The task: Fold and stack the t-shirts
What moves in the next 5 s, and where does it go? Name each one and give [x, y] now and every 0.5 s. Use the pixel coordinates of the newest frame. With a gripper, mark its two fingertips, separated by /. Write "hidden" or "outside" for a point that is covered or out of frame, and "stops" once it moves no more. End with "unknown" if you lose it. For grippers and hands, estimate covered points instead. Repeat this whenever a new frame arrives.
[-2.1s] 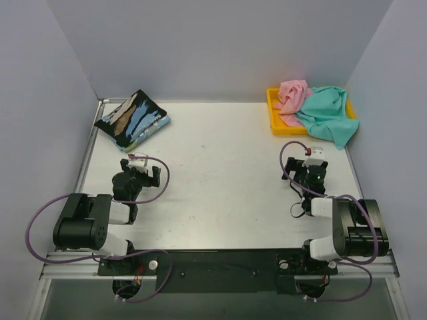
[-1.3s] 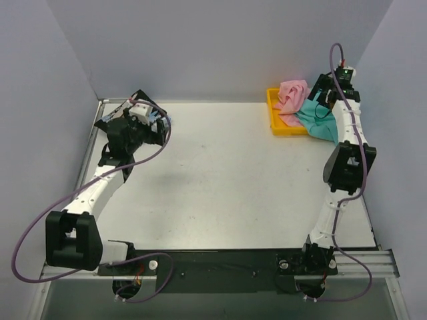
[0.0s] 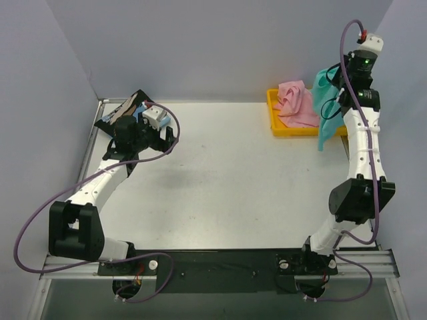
teal t-shirt: [330, 100] [278, 135] [231, 186] [215, 220] [216, 219] [225, 216] [239, 209] [250, 203] stops
robot's left gripper: [161, 129]/[178, 139] [155, 132]/[174, 140] [142, 129]/[162, 138] [169, 164]/[179, 180] [181, 202]/[179, 222] [197, 215]/[195, 217] [203, 153]/[203, 153] [243, 171]/[242, 178] [258, 202]/[259, 218] [246, 227]/[255, 245] [249, 222]/[256, 233]
robot's right gripper: [339, 73]/[342, 74] [281, 69]/[283, 66] [238, 114]/[243, 113] [256, 165]/[272, 165] [242, 191]/[249, 188] [261, 169]/[263, 169] [266, 145]/[268, 146] [292, 121]/[293, 123] [294, 131]/[296, 132] [293, 139]/[295, 140] [295, 140]/[297, 141]

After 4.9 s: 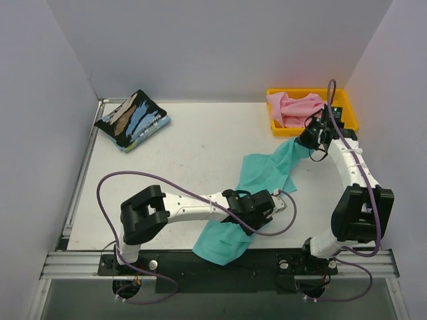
teal t-shirt: [253, 202] [253, 202] [253, 202] [257, 190] [265, 147] [239, 176] [233, 189] [234, 192] [235, 193] [235, 193] [236, 173]
robot's left gripper: [250, 225]/[254, 232] [257, 229]/[262, 241] [252, 230]/[255, 242] [250, 227]/[250, 227] [199, 130]/[199, 130] [175, 156]/[175, 156] [191, 164]/[194, 174] [191, 138]/[191, 151] [188, 159]/[183, 172] [188, 161]/[184, 170] [186, 157]/[186, 157]
robot's right gripper: [295, 140]/[297, 141] [293, 140]/[295, 141] [292, 139]/[294, 140] [303, 139]/[304, 141] [343, 97]/[345, 98] [300, 139]/[302, 140] [287, 164]/[288, 165] [285, 165]/[287, 166] [284, 162]/[286, 163] [285, 161]/[287, 162] [285, 158]/[287, 159]

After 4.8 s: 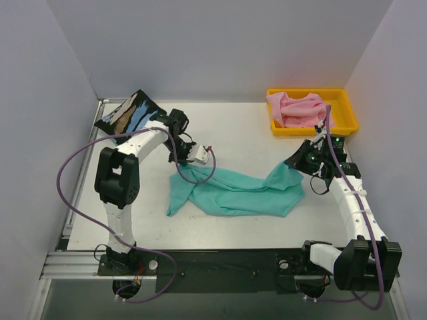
teal t-shirt: [235, 193] [239, 134] [234, 96] [223, 160] [218, 177] [216, 176] [216, 170] [216, 168] [216, 168] [216, 169] [215, 183]
robot's left gripper: [186, 166]/[186, 166] [167, 82]/[167, 82] [136, 60]/[136, 60] [143, 184]/[143, 184] [140, 204]/[140, 204] [140, 203]/[140, 203] [147, 186]/[147, 186] [147, 182]/[147, 182] [143, 159]/[150, 171] [147, 197]/[148, 212] [143, 210]/[143, 210]
robot's right gripper: [285, 161]/[287, 162] [299, 83]/[301, 84] [301, 83]/[302, 85] [273, 207]/[275, 208] [273, 227]/[274, 229] [273, 218]/[275, 220] [272, 182]/[273, 183] [267, 174]/[269, 175] [276, 166]/[289, 172] [279, 195]/[288, 200] [282, 213]/[284, 214]

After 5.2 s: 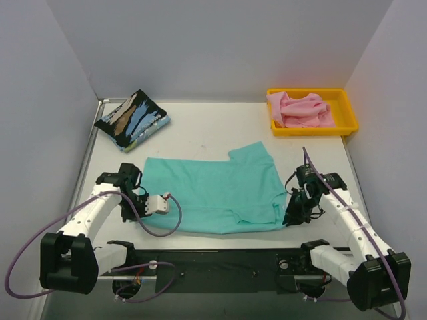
teal t-shirt: [215, 194] [216, 201] [216, 206] [216, 206] [216, 206] [216, 204] [216, 206] [214, 211] [211, 219] stops
robot's left gripper: [137, 220]/[137, 220] [138, 191]/[138, 210] [148, 158]/[151, 171] [153, 157]/[153, 170] [160, 153]/[158, 166] [157, 161]/[156, 164] [151, 169]/[150, 175] [146, 173]/[146, 173] [143, 197]/[143, 197] [142, 200]/[142, 200] [141, 193]/[135, 208]
robot's right gripper: [283, 223]/[286, 225] [280, 203]/[297, 208] [260, 152]/[274, 152] [263, 155]/[267, 155] [261, 153]/[263, 153] [262, 148]/[264, 148] [261, 156]/[263, 156] [267, 174]/[270, 174] [267, 215]/[269, 216] [267, 218]/[269, 219] [267, 221]/[276, 225]

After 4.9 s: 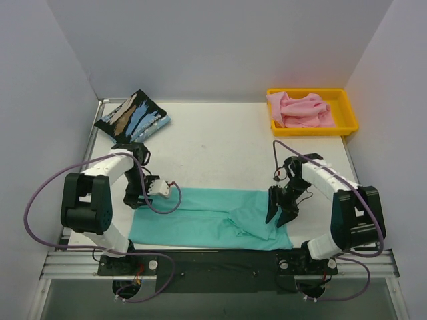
teal t-shirt: [211, 219] [211, 219] [210, 218] [208, 215] [206, 200] [203, 183] [208, 177] [218, 176] [218, 176] [217, 177] [216, 180]
robot's left gripper: [141, 195]/[136, 209] [145, 191]/[145, 194] [141, 200]/[141, 203] [150, 180]/[151, 185] [150, 183]/[152, 188] [147, 191]/[148, 195] [155, 201]/[156, 206] [180, 219]/[179, 226] [184, 214]/[173, 232] [191, 223]/[185, 232] [187, 234]/[187, 234]
robot's right gripper: [266, 223]/[276, 226] [241, 207]/[243, 207] [240, 223]/[242, 223] [264, 219]/[266, 220] [256, 171]/[258, 172] [254, 140]/[256, 140] [246, 143]/[248, 144] [242, 121]/[248, 125] [242, 188]/[256, 191] [236, 230]/[248, 235] [240, 237]/[242, 237]

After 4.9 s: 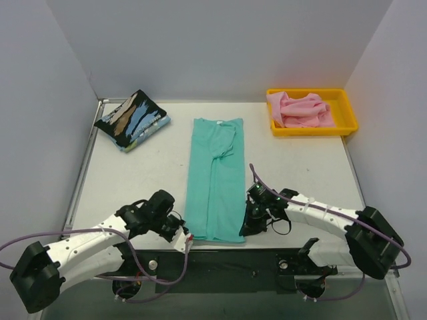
teal t-shirt: [216, 181] [218, 173] [220, 166] [221, 161] [222, 160] [222, 159] stops
robot's left gripper: [187, 233]/[187, 233] [190, 213]/[190, 213] [196, 175]/[196, 175] [197, 166]/[197, 166] [199, 163]/[199, 163] [192, 152]/[197, 164] [201, 169]/[203, 177] [203, 198]/[201, 208] [206, 195]/[204, 204] [201, 190]/[199, 202] [200, 192]/[200, 193]
robot's right gripper: [240, 235]/[242, 235] [240, 211]/[242, 212] [240, 174]/[242, 175] [241, 169]/[243, 170] [245, 169]/[247, 170] [253, 156]/[261, 160] [240, 168]/[242, 168] [246, 167]/[252, 169] [251, 191]/[261, 195] [249, 187]/[253, 189] [249, 188]/[251, 189]

